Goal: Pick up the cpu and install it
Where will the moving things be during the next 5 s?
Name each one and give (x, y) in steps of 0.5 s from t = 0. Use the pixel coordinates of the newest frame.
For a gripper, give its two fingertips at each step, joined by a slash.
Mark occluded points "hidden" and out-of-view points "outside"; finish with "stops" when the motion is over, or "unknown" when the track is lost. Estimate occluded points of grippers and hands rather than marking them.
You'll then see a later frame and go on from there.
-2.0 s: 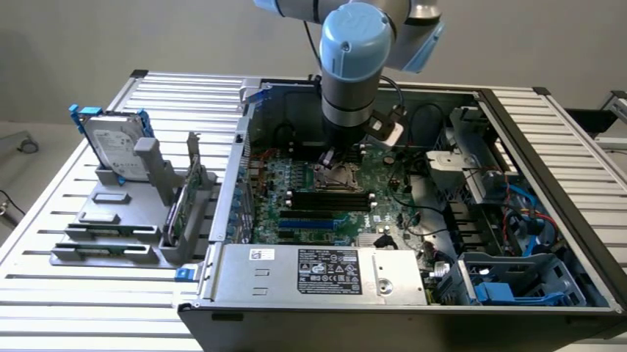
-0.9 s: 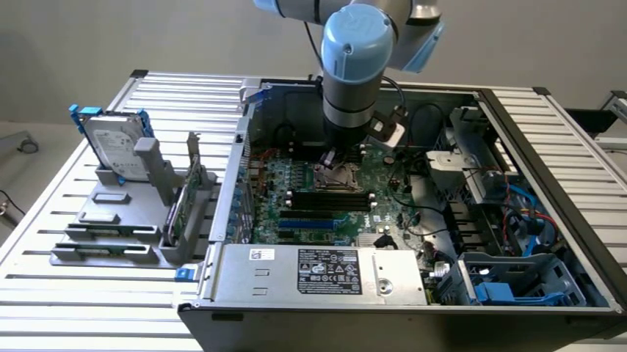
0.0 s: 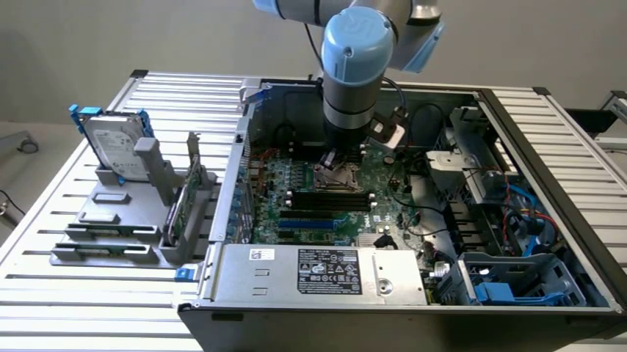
gripper: (343, 160)/(343, 160) (343, 160)/(344, 159) (344, 156)/(344, 156) (344, 154)/(344, 154) (342, 155)/(342, 155) (340, 156)/(340, 156) (341, 158)/(341, 158) (341, 159)/(341, 159) (341, 163)/(341, 162) (338, 166)/(338, 166) (334, 169)/(334, 169)

